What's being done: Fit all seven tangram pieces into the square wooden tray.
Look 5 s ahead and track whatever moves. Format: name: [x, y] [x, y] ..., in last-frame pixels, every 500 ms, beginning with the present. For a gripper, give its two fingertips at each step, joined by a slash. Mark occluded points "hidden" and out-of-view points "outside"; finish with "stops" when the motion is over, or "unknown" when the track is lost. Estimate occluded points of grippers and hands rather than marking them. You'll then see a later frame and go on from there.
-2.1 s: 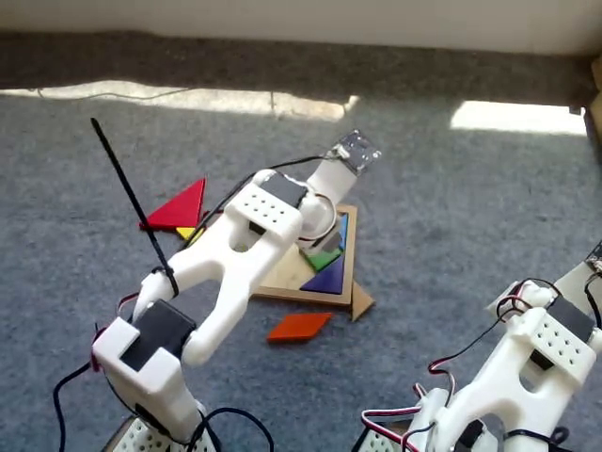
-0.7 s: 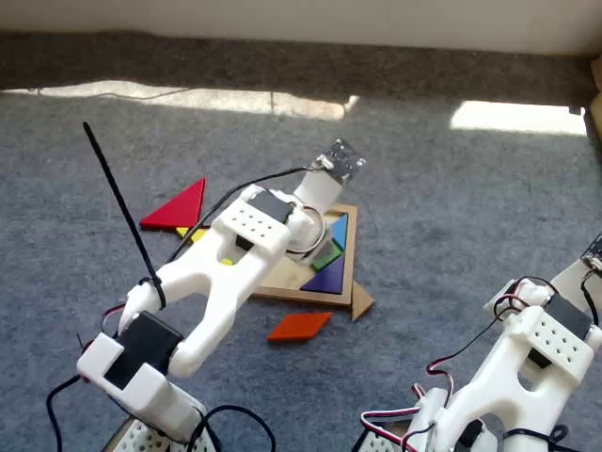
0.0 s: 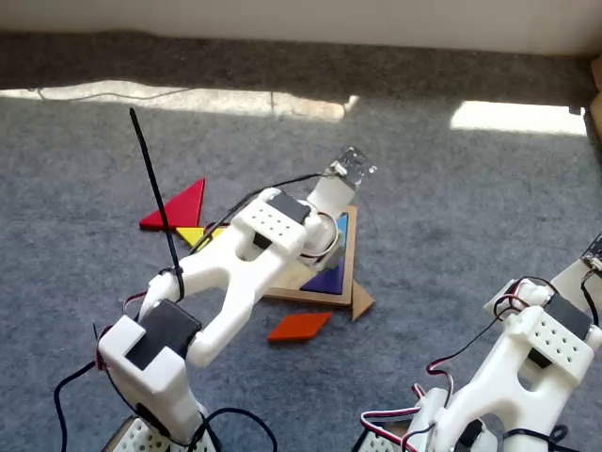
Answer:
left gripper: [333, 265]/[316, 250] [311, 282]/[295, 267] [307, 331]/[294, 311] [305, 346]/[293, 321] [302, 355]/[289, 321] [306, 358]/[289, 317] [308, 356]/[290, 317] [306, 342]/[291, 317] [296, 318]/[280, 296] [286, 295]/[269, 276] [289, 293]/[272, 274]

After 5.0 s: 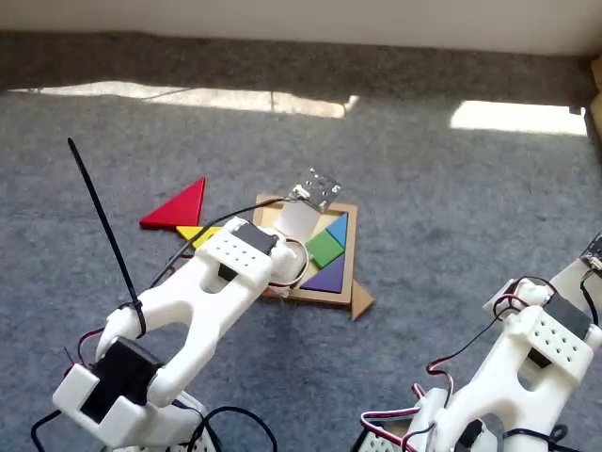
orange parallelogram piece: hidden [278, 259] [277, 256] [276, 256] [275, 257] [270, 260] [278, 267] stops
left gripper: [289, 293]/[272, 274] [292, 269]/[269, 254] [291, 262]/[267, 248] [292, 262]/[268, 247] [290, 266]/[267, 249] [285, 270]/[262, 251] [291, 283]/[271, 260] [290, 285]/[273, 259] [285, 283]/[267, 258] [280, 282]/[262, 257] [278, 286]/[262, 261]

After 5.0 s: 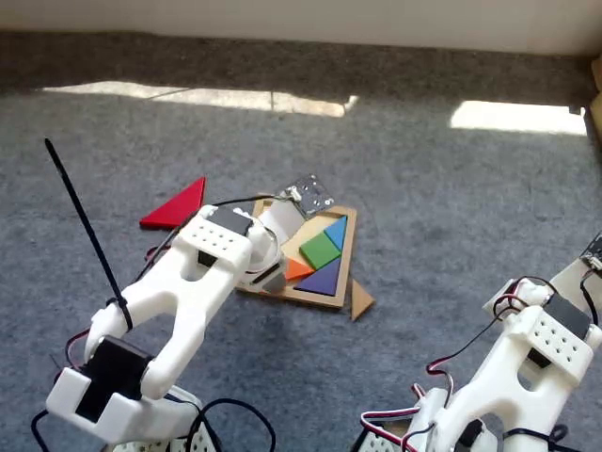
square wooden tray: [298, 249] [298, 249] [294, 245] [291, 241] [287, 237] [287, 237] [287, 237] [287, 237] [287, 237] [286, 236] [284, 233]
green square piece: [320, 250] [320, 250] [316, 245] [312, 240] [309, 234] [309, 234] [310, 234] [310, 233] [310, 233] [309, 232] [306, 229]
orange parallelogram piece: [282, 268] [282, 268] [281, 266] [279, 264] [277, 262] [278, 262] [278, 261] [278, 260] [277, 257] [275, 251] [266, 246]
small blue triangle piece: [337, 232] [337, 232] [332, 225] [327, 219] [322, 213] [322, 213] [322, 213] [322, 213] [322, 213] [321, 212] [317, 207]
purple triangle piece: [323, 280] [323, 280] [321, 274] [319, 268] [318, 262] [318, 262] [318, 262] [318, 262] [318, 262] [318, 260] [316, 255]
left gripper: [278, 286]/[262, 261] [280, 282]/[262, 258] [280, 277]/[264, 255] [280, 272]/[265, 252] [279, 267]/[266, 249] [284, 272]/[266, 247] [293, 282]/[267, 246] [292, 269]/[268, 242] [289, 262]/[268, 239] [288, 261]/[268, 236] [285, 251]/[266, 231]

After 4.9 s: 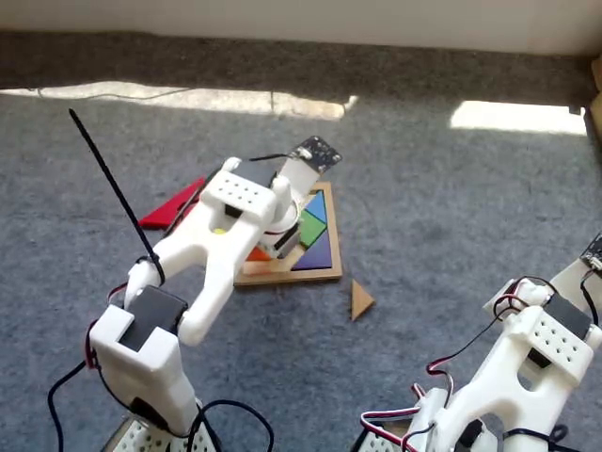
orange parallelogram piece: [267, 248] [262, 240] [219, 268] [202, 304] [204, 306] [205, 307] [200, 306] [195, 299] hidden hidden [276, 263]
left gripper: [286, 252]/[267, 232] [280, 245]/[262, 227] [242, 265]/[215, 246] [230, 300]/[194, 276] [226, 320]/[194, 292] [227, 320]/[195, 291] [225, 316]/[196, 292] [210, 304]/[189, 288] [223, 291]/[206, 273] [271, 276]/[264, 255] [285, 271]/[277, 248]

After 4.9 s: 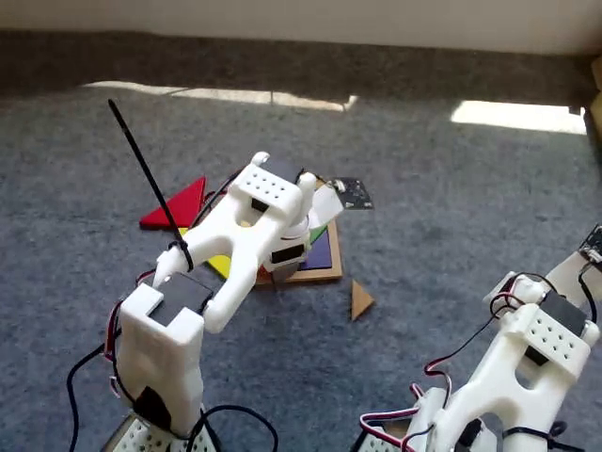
left gripper: [285, 276]/[277, 252] [285, 250]/[277, 232] [280, 244]/[272, 228] [274, 238]/[267, 224] [269, 232]/[262, 219] [256, 205]/[247, 196] [167, 247]/[154, 242] [159, 302]/[148, 299] [158, 314]/[147, 311] stops
right gripper: [496, 310]/[505, 318] [496, 310]/[505, 318] [496, 310]/[505, 318] [496, 310]/[505, 318] [496, 310]/[505, 318] [457, 301]/[472, 308] [386, 292]/[416, 293] [346, 286]/[381, 283] [342, 291]/[373, 288] [346, 299]/[371, 296] [345, 299]/[366, 295]

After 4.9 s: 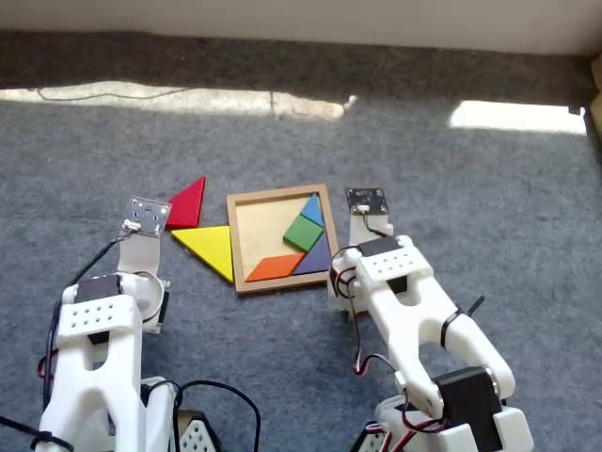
square wooden tray: [283, 237] [283, 237] [283, 237] [283, 237] [283, 237] [283, 237] [283, 237] [289, 239] [295, 242] stops
orange parallelogram piece: [275, 267] [275, 267] [275, 267] [275, 267] [275, 267] [275, 267] [275, 267] [281, 269] [288, 271] stops
purple triangle piece: [316, 259] [316, 259] [316, 259] [316, 259] [316, 259] [316, 259] hidden [327, 261] stops
small brown triangle piece: [360, 300] hidden hidden hidden [283, 246] [278, 250] [276, 250] [286, 250] [297, 251] stops
left gripper: [158, 315]/[147, 313] [158, 317]/[147, 314] [159, 318]/[147, 315] [159, 318]/[148, 315] [159, 318]/[148, 315] [159, 318]/[148, 315] [159, 318]/[148, 315] [159, 318]/[148, 315] [159, 318]/[148, 315] [156, 309]/[145, 306] [151, 292]/[139, 289]
right gripper: [348, 302]/[370, 299] [336, 289]/[355, 282] [324, 276]/[340, 265] [303, 265]/[315, 249] [283, 258]/[291, 238] [278, 255]/[287, 235] [265, 254]/[277, 237] [265, 258]/[280, 243] [279, 249]/[293, 235] [303, 249]/[318, 238] [340, 267]/[354, 261]

